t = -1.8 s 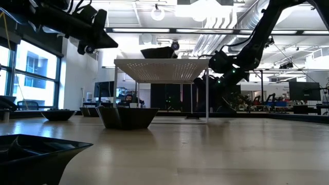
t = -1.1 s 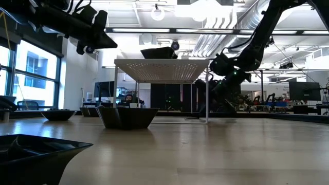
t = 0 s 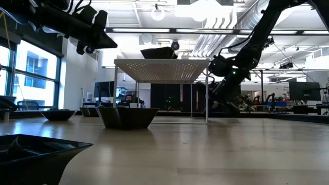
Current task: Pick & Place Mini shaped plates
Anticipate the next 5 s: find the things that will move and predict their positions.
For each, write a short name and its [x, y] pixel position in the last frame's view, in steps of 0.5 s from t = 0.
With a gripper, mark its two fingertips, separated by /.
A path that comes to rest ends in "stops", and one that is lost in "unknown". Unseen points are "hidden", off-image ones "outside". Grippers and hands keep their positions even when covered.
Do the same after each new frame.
small shallow black plate: [203, 115] [207, 116] [207, 116] [207, 116] [205, 110] [198, 83] [192, 56] hidden hidden hidden hidden
robot's right gripper: [203, 116]/[203, 116] [220, 103]/[221, 103] [218, 99]/[220, 101] [214, 109]/[218, 111] [215, 115]/[216, 116] [218, 88]/[218, 88] [198, 51]/[199, 51] [174, 62]/[174, 62] [172, 68]/[172, 68] [178, 53]/[181, 55] [197, 29]/[197, 29]

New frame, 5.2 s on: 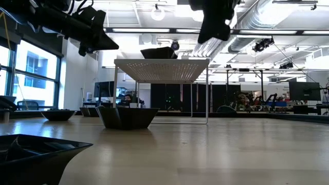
robot's left gripper: [118, 47]/[118, 47] [118, 49]/[118, 49] [118, 49]/[118, 49] [119, 48]/[119, 48] [121, 47]/[121, 47] [120, 47]/[120, 47] [117, 41]/[117, 41] [116, 39]/[116, 39] [109, 39]/[109, 39] [104, 40]/[104, 40] [102, 44]/[102, 43]
robot's right gripper: [200, 42]/[200, 42] [204, 62]/[204, 62] [201, 49]/[201, 49] [201, 11]/[201, 11] [208, 1]/[208, 1] [226, 2]/[226, 2] outside outside outside outside outside

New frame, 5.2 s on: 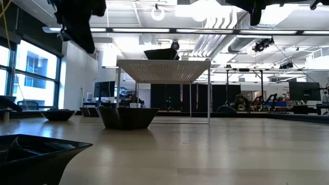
black star-shaped bowl: [127, 118] [127, 118] [127, 118] [127, 118] [136, 93] [150, 51] [163, 10] [158, 17] [159, 34] [162, 43] [162, 48]
robot's left gripper: [93, 53]/[94, 50] [85, 67]/[88, 63] [82, 90]/[90, 86] [97, 108]/[106, 105] [97, 115]/[100, 114] [113, 60]/[114, 59] [151, 5]/[152, 5] [143, 22]/[143, 22] [147, 37]/[147, 37] [149, 44]/[149, 44] [149, 49]/[150, 48]

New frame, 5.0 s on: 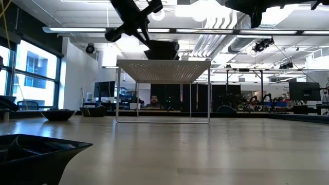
robot's left gripper: [149, 49]/[150, 48] [145, 48]/[150, 44] [126, 35]/[126, 34] [117, 51]/[117, 51] [98, 62]/[98, 62] [96, 62]/[96, 62] [94, 64]/[94, 64] [94, 65]/[94, 65] [94, 64]/[94, 64] [94, 64]/[94, 64] [96, 63]/[96, 63]
robot's right gripper: [225, 4]/[225, 4] [225, 5]/[225, 5] [225, 7]/[225, 7] [225, 21]/[225, 21] [254, 17]/[254, 19] outside outside outside outside outside [176, 32]/[176, 32]

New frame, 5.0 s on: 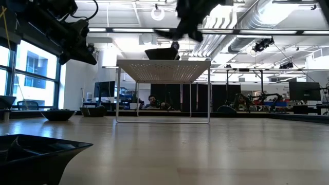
rounded black dish: [59, 115] [59, 115] [59, 115] [59, 115] [59, 115] [59, 115] [59, 115] [60, 115] [63, 112] [58, 99] hidden
robot's left gripper: [96, 63]/[96, 63] [96, 63]/[96, 63] [95, 65]/[95, 65] [96, 65]/[96, 65] [89, 65]/[89, 65] [84, 88]/[85, 88] [76, 103]/[75, 102] [73, 111]/[70, 110] [71, 112]/[70, 112] [65, 86]/[65, 86] [110, 39]/[110, 39]
robot's right gripper: [176, 32]/[176, 32] [169, 60]/[169, 61] [167, 52]/[168, 55] [168, 22]/[168, 22] [198, 15]/[198, 15] [213, 2]/[213, 2] stops

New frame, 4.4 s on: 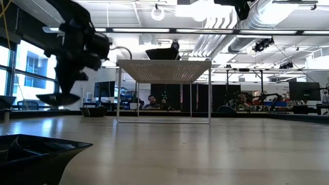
robot's left gripper: [65, 95]/[65, 95] [100, 46]/[100, 46] [143, 39]/[143, 39] [160, 57]/[160, 57] [157, 60]/[157, 60] [156, 61]/[156, 60] [156, 57]/[156, 57] [157, 64]/[157, 64] [156, 69]/[156, 69] [156, 59]/[156, 59] [155, 67]/[155, 67]

